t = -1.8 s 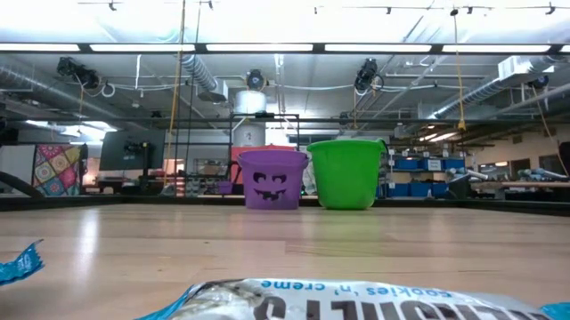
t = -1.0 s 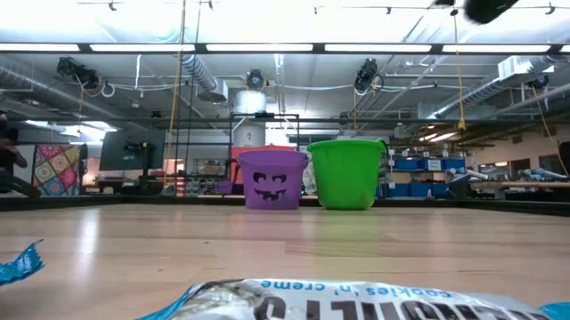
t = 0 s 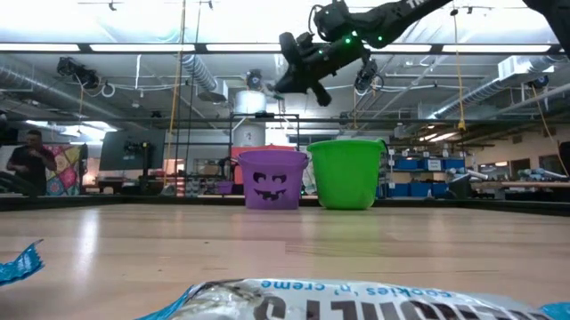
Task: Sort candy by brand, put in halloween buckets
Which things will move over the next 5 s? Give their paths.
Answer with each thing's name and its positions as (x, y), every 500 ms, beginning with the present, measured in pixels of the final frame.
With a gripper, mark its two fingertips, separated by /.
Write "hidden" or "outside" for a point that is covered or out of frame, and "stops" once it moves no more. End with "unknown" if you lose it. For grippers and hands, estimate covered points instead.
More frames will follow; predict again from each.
small white wrapped candy: (270, 91) (274, 126) hidden hidden hidden hidden hidden hidden hidden hidden hidden
robot's left gripper: outside outside outside outside (226, 24)/(230, 11) (153, 55)/(152, 31) outside outside outside outside outside
robot's right gripper: (272, 89)/(272, 89) (273, 91)/(274, 93) (258, 68)/(263, 79) outside outside outside outside outside outside outside outside

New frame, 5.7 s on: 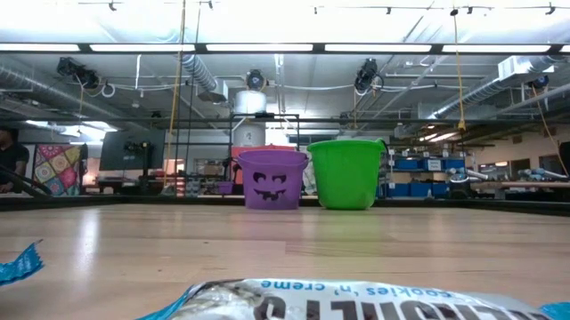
reddish-brown candy bar: hidden hidden hidden hidden (132, 114) (277, 14) (292, 56) (321, 96) (332, 106) hidden hidden
robot's left gripper: outside outside outside outside (187, 97)/(190, 90) outside (293, 53)/(295, 51) (325, 93)/(326, 90) (331, 97)/(336, 87) (336, 72)/(339, 53) outside

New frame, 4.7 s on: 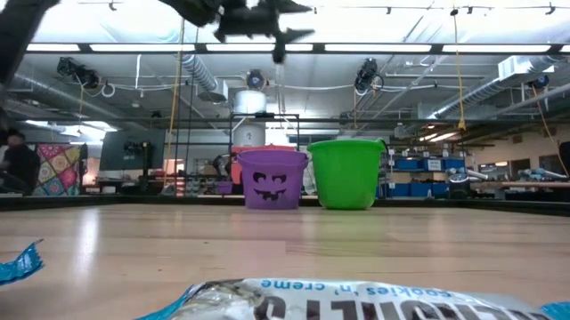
robot's left gripper: (315, 28)/(314, 9) outside outside (165, 29)/(173, 9) (170, 13)/outside outside outside outside outside stops
robot's right gripper: outside outside (320, 31)/(329, 48) outside/(285, 3) (207, 60)/(221, 85) outside/(175, 40) outside/(287, 7) (523, 41)/(476, 103) outside/(501, 164) (515, 190)/(462, 227) (424, 185)/(401, 229)

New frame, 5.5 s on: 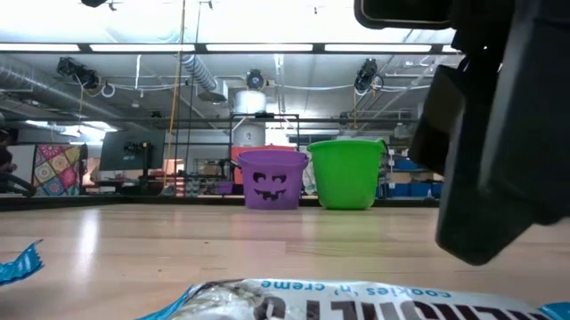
Hershey's cookies 'n' creme bar: (356, 308) (267, 309) (267, 309) (267, 309) hidden (191, 307) (191, 307) (191, 307) (191, 307) (191, 307) (245, 305)
robot's right gripper: (522, 197)/(466, 244) (482, 249)/(435, 297) (419, 276)/outside (508, 281)/outside outside outside (273, 232)/(276, 236) outside outside (136, 4)/(137, 6) (267, 239)/(268, 240)

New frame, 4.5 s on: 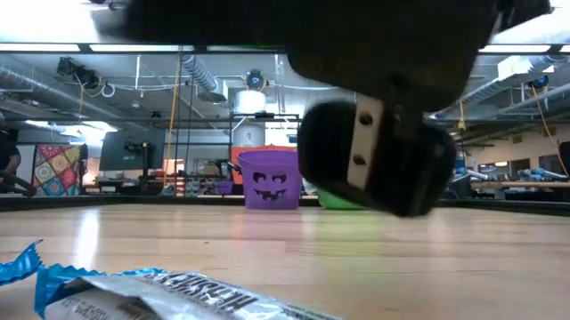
Hershey's cookies 'n' creme bar: (191, 307) (245, 305) (298, 303) (366, 281) (386, 245) (391, 239) (394, 236) (393, 237) (391, 237) (379, 239) (360, 241)
robot's right gripper: (136, 4)/(137, 6) (267, 239)/(268, 240) outside outside (371, 242)/(371, 242) (342, 123)/(343, 125) (365, 156)/(365, 157) (356, 170)/(361, 179) (374, 230)/(391, 235) (348, 217)/(373, 238) (343, 204)/(369, 233)

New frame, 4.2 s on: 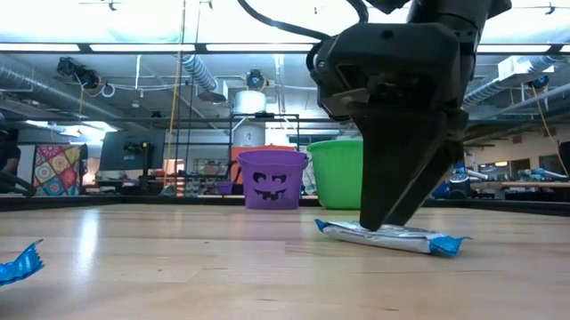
Hershey's cookies 'n' creme bar: (390, 237) (371, 240) (352, 242) (341, 244) (341, 244) (350, 245) (316, 160) (292, 41) hidden hidden (287, 153)
robot's left gripper: outside outside outside outside outside outside outside outside outside outside (208, 56)/(218, 46)
robot's right gripper: (374, 233)/(392, 240) (346, 207)/(372, 234) (356, 222)/(378, 242) (356, 234)/(381, 256) (364, 243)/(390, 267) (397, 262)/(398, 263) (297, 139)/(297, 139) (288, 22)/(288, 22) outside outside (287, 20)/(287, 20)

